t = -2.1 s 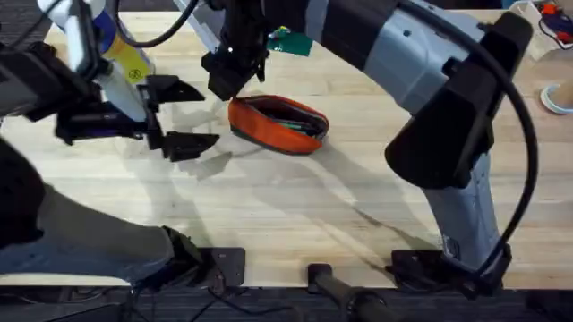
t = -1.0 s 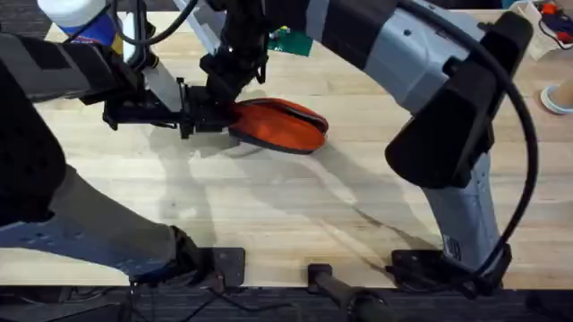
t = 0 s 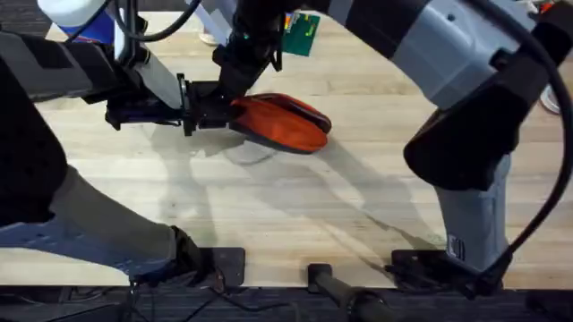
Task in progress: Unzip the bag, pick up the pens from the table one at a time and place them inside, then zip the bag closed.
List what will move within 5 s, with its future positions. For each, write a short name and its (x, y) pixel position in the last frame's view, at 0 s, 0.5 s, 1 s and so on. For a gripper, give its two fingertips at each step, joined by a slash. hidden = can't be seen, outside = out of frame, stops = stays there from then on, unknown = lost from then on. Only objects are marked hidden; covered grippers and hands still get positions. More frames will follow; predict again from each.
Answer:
robot's left gripper: (244, 105)/(244, 105) (245, 104)/(245, 104) (242, 113)/(242, 113) (242, 115)/(242, 115) (241, 113)/(242, 116) (239, 102)/(246, 134) (228, 99)/(234, 132) (193, 88)/(202, 117) (169, 88)/(183, 115) stops
robot's right gripper: (237, 91)/(237, 91) (246, 90)/(246, 90) (265, 62)/(265, 62) (274, 52)/(280, 42) (262, 64)/(288, 24) (261, 65)/(287, 24) (254, 64)/(287, 29) (247, 64)/(282, 32) (222, 77)/(258, 55) (216, 104)/(250, 87) (215, 103)/(251, 88)

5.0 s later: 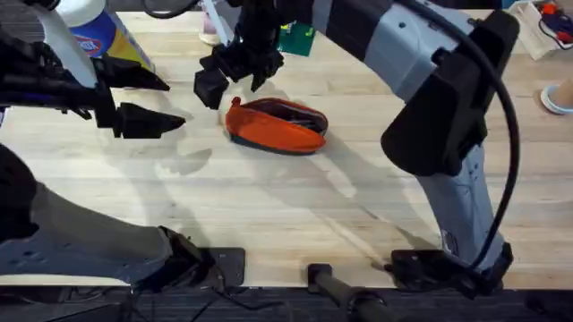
robot's right gripper: (215, 103)/(251, 88) (220, 103)/(249, 90) (235, 98)/(235, 98) (234, 95)/(234, 95) (227, 71)/(227, 71) (223, 71)/(238, 66) (217, 77)/(254, 63) (224, 103)/(243, 74) (231, 118)/(231, 80) (225, 112)/(226, 72) (223, 118)/(230, 83)

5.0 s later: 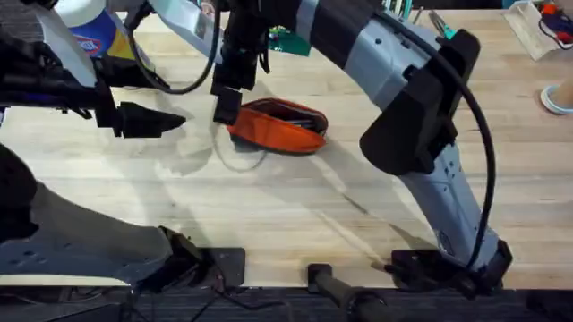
robot's right gripper: (223, 118)/(230, 83) (223, 114)/(234, 82) (228, 100)/(229, 97) (228, 101)/(228, 100) (229, 87)/(229, 87) (229, 77)/(229, 77) (226, 99)/(238, 65) (236, 107)/(241, 72) (219, 115)/(221, 78) (223, 120)/(225, 86) (225, 122)/(226, 91)

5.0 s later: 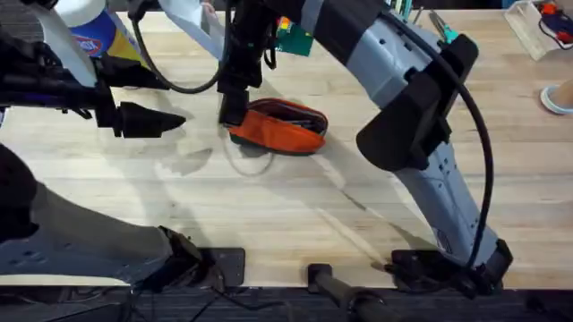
robot's right gripper: (225, 122)/(226, 91) (226, 119)/(228, 93) (227, 111)/(228, 100) (229, 110)/(229, 109) (223, 100)/(223, 100) (223, 86)/(226, 76) (221, 74)/(235, 36) (224, 52)/(267, 32) (217, 71)/(260, 53) (220, 101)/(258, 84) (222, 114)/(258, 98)

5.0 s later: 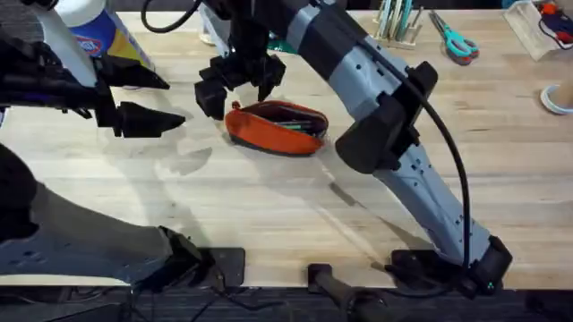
orange zippered pencil bag: (277, 129) (277, 128) (276, 126) (279, 123) (281, 121) stops
robot's left gripper: (169, 86)/(183, 114) (169, 86)/(183, 114) (169, 86)/(183, 114) (169, 83)/(183, 111) (207, 84)/(217, 117) (225, 79)/(231, 116) (236, 85)/(242, 115) (239, 84)/(244, 111) (247, 100)/(247, 100) (248, 99)/(248, 100) (249, 94)/(249, 94)
robot's right gripper: (222, 114)/(258, 98) (229, 110)/(251, 101) (236, 107)/(236, 107) (239, 89)/(239, 89) (241, 88)/(241, 88) (240, 88)/(240, 88) (240, 89)/(240, 88) (240, 89)/(240, 88) (240, 89)/(240, 89) (243, 87)/(243, 87) (244, 78)/(245, 78)

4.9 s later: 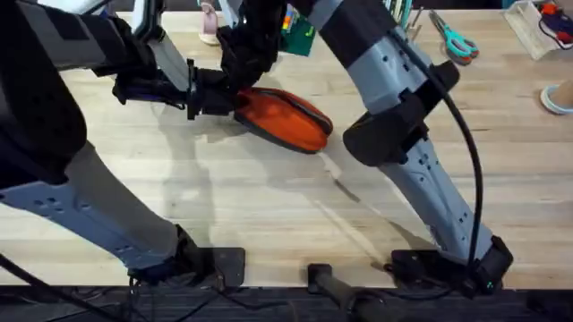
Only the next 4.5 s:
orange zippered pencil bag: (283, 119) (281, 115) (279, 115) (279, 114) (276, 114) (269, 116) stops
robot's left gripper: (248, 97)/(248, 97) (248, 92)/(248, 92) (244, 92)/(244, 92) (241, 92)/(241, 92) (239, 90)/(239, 90) (230, 100)/(230, 100) stops
robot's right gripper: (244, 82)/(244, 82) (246, 74)/(246, 74) (245, 74)/(245, 74) (246, 73)/(246, 73) (251, 75)/(251, 75) (289, 75)/(290, 75) (311, 82)/(313, 81) (268, 97)/(307, 83) (230, 74)/(275, 73) (218, 71)/(269, 78)

